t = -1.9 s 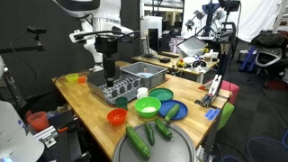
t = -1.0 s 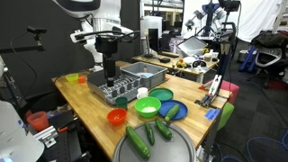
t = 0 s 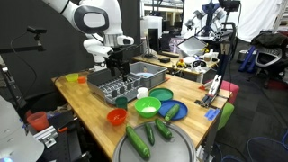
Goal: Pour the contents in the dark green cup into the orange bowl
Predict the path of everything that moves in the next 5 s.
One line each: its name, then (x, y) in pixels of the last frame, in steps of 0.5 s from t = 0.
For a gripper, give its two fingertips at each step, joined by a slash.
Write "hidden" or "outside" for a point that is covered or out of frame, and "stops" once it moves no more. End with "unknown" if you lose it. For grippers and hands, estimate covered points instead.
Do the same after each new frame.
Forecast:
gripper: (126, 81)/(115, 77) (125, 80)/(113, 76) (120, 83)/(106, 79) (117, 91)/(102, 89) (117, 90)/(102, 88) (121, 93)/(106, 93) (123, 93)/(108, 94) (122, 96)/(107, 98) (124, 101)/(109, 101) (127, 100)/(112, 101) (129, 103)/(115, 104)

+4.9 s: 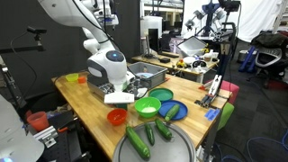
dark green cup: (122, 103) (122, 103) (122, 103) (122, 103) (123, 104) (124, 102) (123, 99) (122, 100) (121, 104) (120, 107) (110, 101)
gripper: (129, 103)/(114, 104) (130, 104)/(115, 104) (129, 103)/(116, 104) (128, 104)/(117, 104) (128, 104)/(117, 104) (129, 102)/(118, 103) (129, 97)/(117, 98) (123, 93)/(111, 94) (126, 92)/(113, 94) (127, 105)/(114, 105) (118, 99)/(104, 99)

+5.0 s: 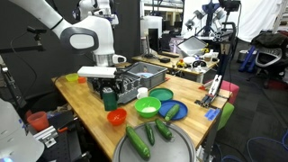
dark green cup: (110, 101) (100, 106) (94, 113) (96, 113) (102, 112) (105, 108) (106, 106) (106, 107) (107, 108) stops
gripper: (118, 99)/(104, 99) (108, 104)/(94, 102) (102, 112)/(88, 109) (103, 113)/(91, 109) (110, 112)/(99, 107) (113, 109)/(101, 104) (113, 108)/(101, 103) (113, 109)/(101, 104) (114, 110)/(103, 105) stops

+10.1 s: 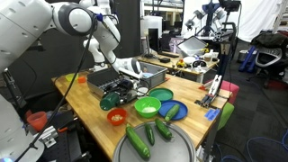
dark green cup: (109, 101) (110, 101) (112, 101) (113, 101) (114, 103) (111, 104) (112, 104) (118, 98) (126, 92) stops
gripper: (116, 105)/(104, 99) (116, 105)/(104, 99) (119, 105)/(107, 100) (120, 104)/(108, 98) (121, 107)/(109, 101) (118, 106)/(107, 101) (118, 106)/(107, 101) (122, 103)/(112, 98) (134, 91)/(123, 89) (133, 88)/(123, 87) (133, 89)/(122, 88)

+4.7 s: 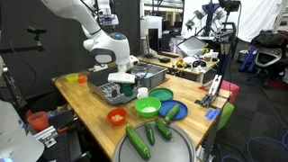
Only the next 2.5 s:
dark green cup: (127, 89) (126, 93) (126, 97) (125, 101) (125, 103) (125, 104)
gripper: (133, 88)/(122, 88) (133, 92)/(122, 91) (133, 96)/(122, 95) (130, 101)/(120, 100) (131, 102)/(119, 100) (133, 100)/(120, 98)

